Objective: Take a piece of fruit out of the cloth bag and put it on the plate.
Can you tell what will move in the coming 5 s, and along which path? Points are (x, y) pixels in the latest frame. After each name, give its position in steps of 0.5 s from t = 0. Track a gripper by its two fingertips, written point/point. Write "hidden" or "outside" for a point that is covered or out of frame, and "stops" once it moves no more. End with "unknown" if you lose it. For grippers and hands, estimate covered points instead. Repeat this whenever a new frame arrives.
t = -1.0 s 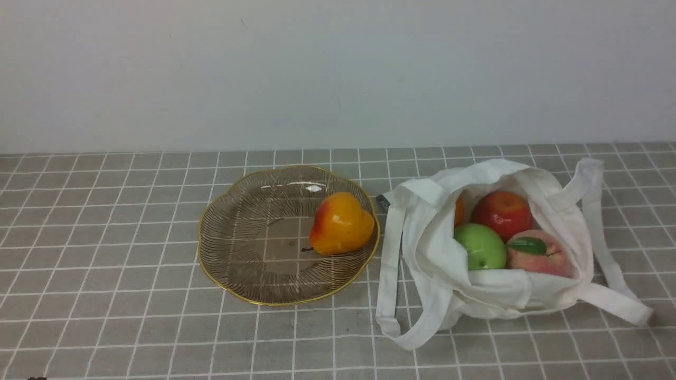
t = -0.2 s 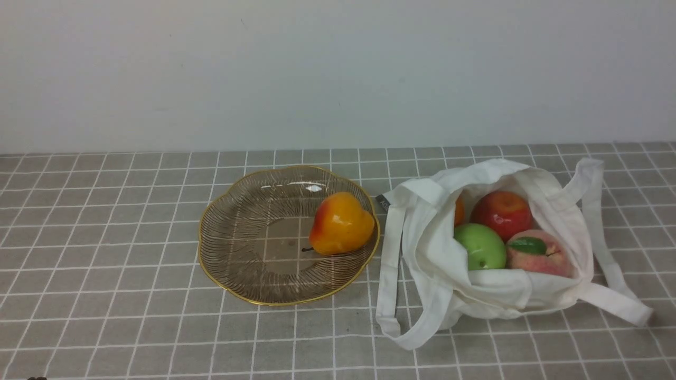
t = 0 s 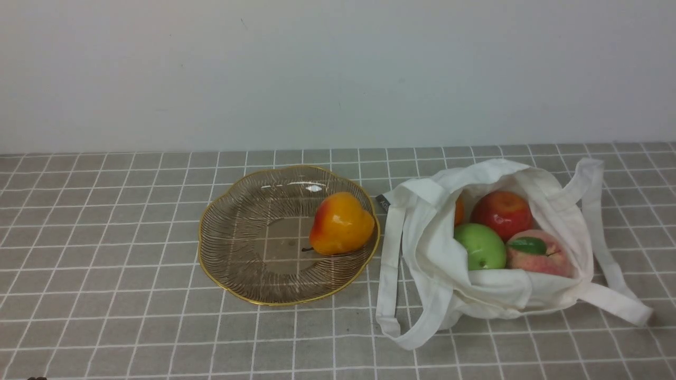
green apple: (478, 250) (478, 250) (478, 250) (478, 250) (478, 250) (478, 250) (478, 252) (489, 248) (502, 243) (462, 196) (364, 206)
robot's right gripper: outside outside outside outside (565, 269)/(569, 269) (477, 233)/(513, 218) (453, 249)/(499, 240) (455, 251)/(495, 244) (481, 234)/(524, 221) (519, 177)/(570, 165) (307, 206)/(346, 182)

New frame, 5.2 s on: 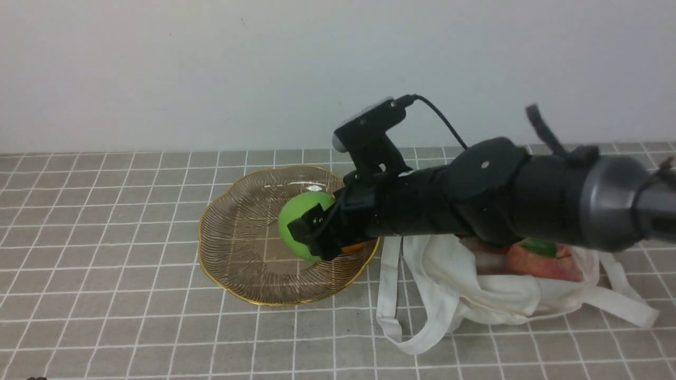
green apple: (309, 226) (333, 232) (327, 246) (328, 245) (334, 245) stops
orange-yellow pear: (341, 225) (302, 197) (272, 197) (266, 197) stops
robot's right gripper: (297, 227)/(335, 198) (316, 215)/(360, 186) (364, 156)/(384, 141) (656, 183)/(656, 183) outside outside outside outside stops

